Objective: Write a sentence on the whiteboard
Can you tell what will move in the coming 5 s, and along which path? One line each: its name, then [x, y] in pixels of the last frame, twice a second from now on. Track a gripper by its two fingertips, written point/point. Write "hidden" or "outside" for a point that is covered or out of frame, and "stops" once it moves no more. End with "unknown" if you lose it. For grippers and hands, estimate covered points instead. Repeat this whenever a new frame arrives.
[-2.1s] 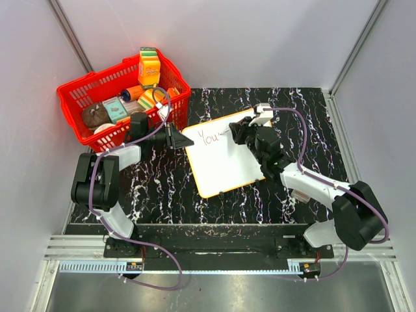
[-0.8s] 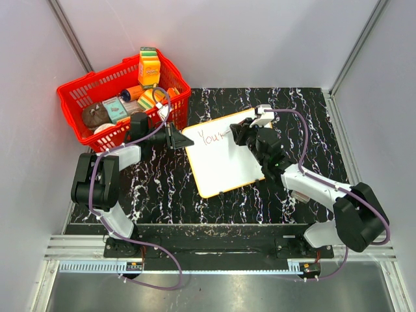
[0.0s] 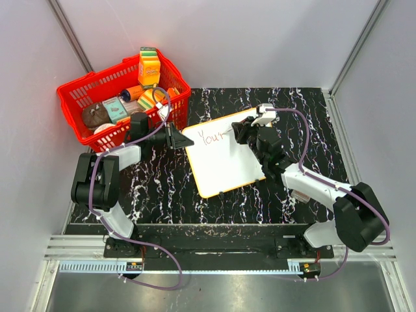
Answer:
red whiteboard marker: [237, 126] [238, 126] [240, 126] [239, 128] [239, 128] [240, 126] [240, 125] [240, 128] [243, 130] [249, 126] [257, 124]
robot's right gripper: [235, 123]/[236, 123] [235, 123]/[237, 123] [238, 123]/[240, 123] [236, 126]/[238, 126] [237, 125]/[238, 125] [240, 123]/[242, 123] [238, 121]/[240, 122] [238, 127]/[240, 127] [241, 128]/[243, 128] [247, 124]/[249, 125] [255, 121]/[257, 121]

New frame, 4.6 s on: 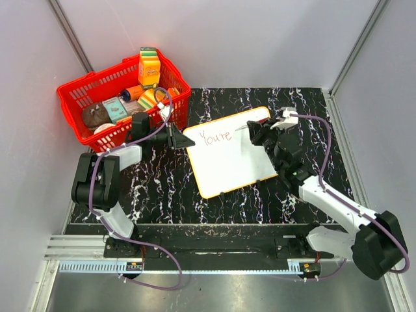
red whiteboard marker: [252, 124] [259, 123] [260, 123] [255, 124] [251, 124] stops
robot's right gripper: [250, 121]/[252, 122] [257, 121]/[259, 121] [260, 120]/[261, 121] [255, 120]/[257, 120] [243, 124]/[245, 124] [248, 122]/[250, 122] stops

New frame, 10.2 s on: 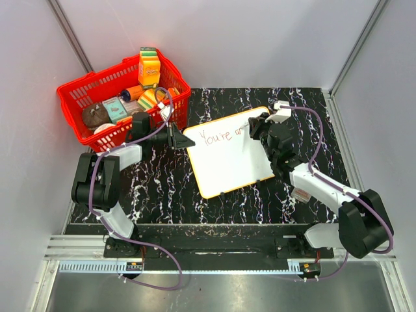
red whiteboard marker: [253, 121] [255, 124] [256, 124] [256, 120] [257, 120] [259, 120] [260, 120] stops
robot's right gripper: [252, 118]/[253, 118] [254, 122]/[256, 122] [254, 122]/[256, 122] [255, 118]/[256, 118] [255, 119]/[257, 119] [256, 123]/[258, 123] [260, 117]/[261, 118] [261, 118]/[262, 119] stops

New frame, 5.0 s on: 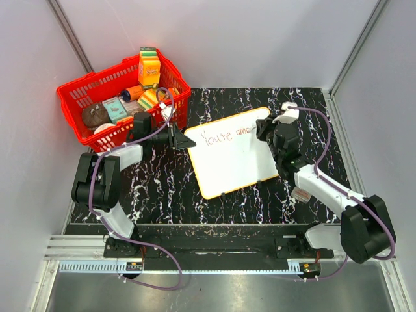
robot's right gripper: [259, 120]/[261, 121] [261, 119]/[263, 119] [261, 119]/[263, 119] [262, 122]/[264, 122] [264, 119]/[266, 119] [263, 115]/[265, 116] [263, 115]/[265, 115] [265, 114]/[267, 115] [265, 115]/[267, 116] [264, 120]/[265, 121] [265, 121]/[267, 121]

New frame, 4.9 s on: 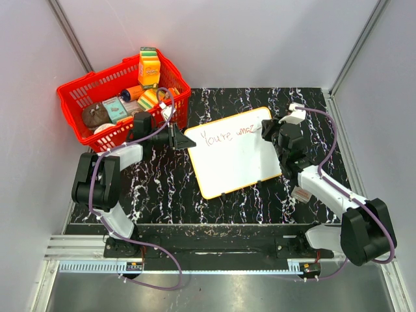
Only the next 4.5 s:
red whiteboard marker: [266, 123] [268, 122] [271, 118] [270, 118] [269, 117] [269, 116] stops
robot's right gripper: [265, 121]/[267, 122] [267, 120]/[269, 121] [271, 116]/[272, 116] [270, 115]/[271, 116] [269, 116]/[270, 116] [269, 120]/[271, 121] [270, 115]/[272, 116] [268, 112]/[270, 113] [271, 112]/[273, 112] [272, 113]/[273, 113]

